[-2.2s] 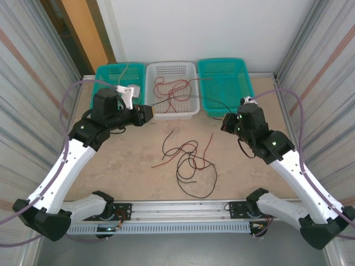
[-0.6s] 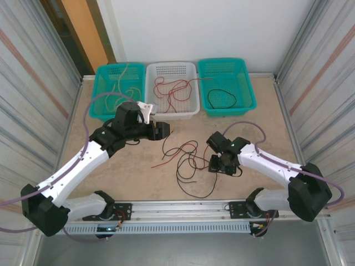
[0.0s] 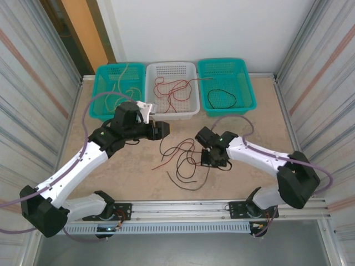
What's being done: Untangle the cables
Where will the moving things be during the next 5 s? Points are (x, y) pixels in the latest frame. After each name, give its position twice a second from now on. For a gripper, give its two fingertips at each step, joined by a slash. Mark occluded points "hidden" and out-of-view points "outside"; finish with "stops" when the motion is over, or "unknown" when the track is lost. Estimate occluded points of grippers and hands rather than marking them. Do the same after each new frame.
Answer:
black cable: (191, 170) (180, 146) (180, 137) (181, 127) (180, 128) (179, 129) (180, 128) (179, 128) (176, 118) (171, 105) (174, 103)
red cable: (184, 154) (177, 141) (180, 145) (183, 149) stops
black cable: (176, 149) (166, 143) stops
black cable: (186, 165) (184, 152) stops
robot's left gripper: (162, 127)/(171, 128) (172, 123)/(181, 128) (182, 122)/(191, 130) (157, 109)/(166, 116) (154, 105)/(165, 111) (164, 107)/(170, 112) (169, 110)/(172, 115) (173, 114)/(173, 114) (166, 105)/(166, 105) (161, 92)/(161, 92) (161, 90)/(161, 91)
robot's right gripper: (209, 164)/(209, 164) (196, 132)/(196, 132) (197, 120)/(197, 120) (203, 112)/(203, 112) (201, 113)/(201, 113) (199, 115)/(199, 115) (200, 112)/(200, 112) (200, 111)/(200, 111) (203, 111)/(217, 111) (192, 119)/(209, 120) (189, 104)/(201, 105)

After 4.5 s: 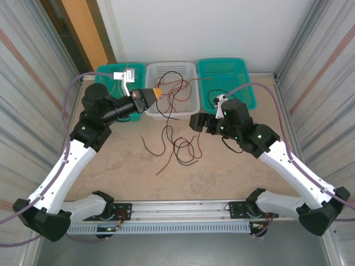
black cable: (171, 105) (174, 103) (176, 101) (188, 96) (214, 88) (228, 85) (224, 87) (220, 90) stops
robot's left gripper: (161, 92)/(161, 92) (161, 90)/(161, 91) (158, 90)/(158, 90) (158, 90)/(158, 90) (148, 102)/(160, 103) (145, 114)/(156, 114) (146, 125)/(157, 125) (158, 146)/(167, 148) (158, 147)/(165, 148) (158, 139)/(164, 141) (161, 133)/(169, 135)
robot's right gripper: (192, 119)/(209, 120) (189, 104)/(201, 105) (189, 101)/(196, 101) (189, 101)/(189, 101) (220, 79)/(220, 79) (243, 63)/(243, 63) (230, 83)/(238, 90) (204, 134)/(215, 136) (199, 146)/(205, 147) (198, 143)/(198, 143) (193, 130)/(193, 130)

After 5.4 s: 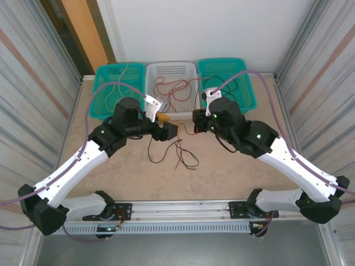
red cable: (186, 128) (192, 113) (194, 113) (195, 117) (179, 120) (160, 87) (165, 81) (165, 100) stops
black cable: (186, 156) (175, 155) stops
robot's left gripper: (171, 119)/(180, 128) (190, 118)/(197, 132) (198, 127)/(198, 127) (190, 125)/(190, 125) (187, 110)/(187, 111) (157, 70)/(157, 69) (164, 48)/(166, 47) (158, 83)/(169, 82) (138, 128)/(147, 128) (139, 139)/(147, 139) (141, 136)/(149, 135)
robot's right gripper: (195, 112)/(195, 112) (198, 102)/(198, 102) (204, 98)/(204, 98) (218, 99)/(218, 99) (206, 105)/(213, 110) (194, 113)/(206, 115) (200, 120)/(214, 121) (197, 127)/(210, 128) (178, 153)/(186, 153) (175, 153)/(178, 153) (179, 152)/(179, 152)

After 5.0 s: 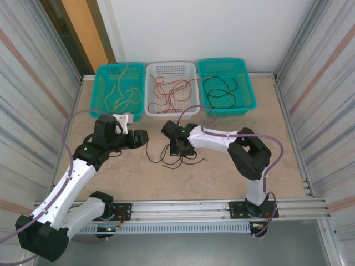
black cable: (174, 154) (170, 127) (177, 122) (184, 116) (191, 111) (189, 113) (189, 112) (186, 115) (180, 120) (176, 123) (179, 121)
robot's left gripper: (141, 136)/(149, 135) (146, 132)/(153, 132) (167, 127)/(174, 130) (174, 120)/(179, 121) (175, 108)/(180, 112) (184, 111)/(186, 115) (181, 111)/(181, 111) (170, 110)/(170, 111) (167, 118)/(167, 118) (166, 120)/(166, 120) (164, 118)/(164, 118)
robot's right gripper: (179, 153)/(179, 153) (171, 131)/(171, 131) (171, 121)/(171, 121) (185, 118)/(185, 118) (193, 113)/(193, 113) (192, 113)/(192, 113) (197, 115)/(197, 115) (203, 126)/(216, 126) (185, 124)/(199, 119) (184, 121)/(190, 118) (189, 118)/(189, 118)

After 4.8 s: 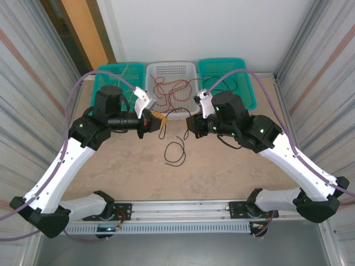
black cable: (175, 123) (184, 119) (207, 101) (224, 91) (222, 98) stops
black cable: (175, 152) (175, 152) (175, 152) (175, 152) (175, 152) (175, 152) (175, 153) (169, 130) (173, 121) (179, 116) (170, 132)
robot's left gripper: (166, 120)/(167, 121) (163, 116)/(163, 116) (155, 126)/(164, 130) (154, 132)/(162, 135) (155, 129)/(163, 132) (153, 128)/(161, 129) (152, 125)/(159, 127) (155, 118)/(164, 121) (160, 117)/(166, 118) (165, 128)/(166, 128) (160, 133)/(160, 134)
robot's right gripper: (187, 120)/(188, 119) (193, 118)/(193, 118) (223, 90)/(223, 90) (228, 74)/(235, 78) (194, 127)/(205, 126) (183, 157)/(189, 157) (184, 157)/(184, 157) (181, 131)/(181, 131) (181, 119)/(181, 119) (199, 100)/(200, 100) (203, 94)/(217, 94)

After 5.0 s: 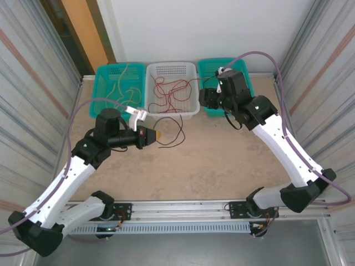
black cable: (170, 132) (158, 115) (159, 110) (159, 106) (159, 106) (169, 113) (185, 120) (191, 129) (191, 132) (194, 129) (211, 140)
robot's left gripper: (160, 134)/(160, 134) (155, 117)/(155, 117) (156, 113)/(156, 112) (157, 110)/(157, 109) (158, 109)/(158, 108) (155, 111)/(155, 111) (147, 99)/(148, 97) (158, 120)/(163, 117) (176, 136)/(187, 134) (162, 128)/(174, 125) (145, 123)/(156, 117)
robot's right gripper: (203, 94)/(217, 94) (176, 122)/(188, 120) (169, 114)/(179, 118) (165, 114)/(170, 117) (163, 114)/(163, 114) (171, 117)/(171, 117) (192, 128)/(192, 128) (200, 142)/(200, 142) (196, 134)/(196, 134) (199, 128)/(199, 128) (216, 117)/(216, 117)

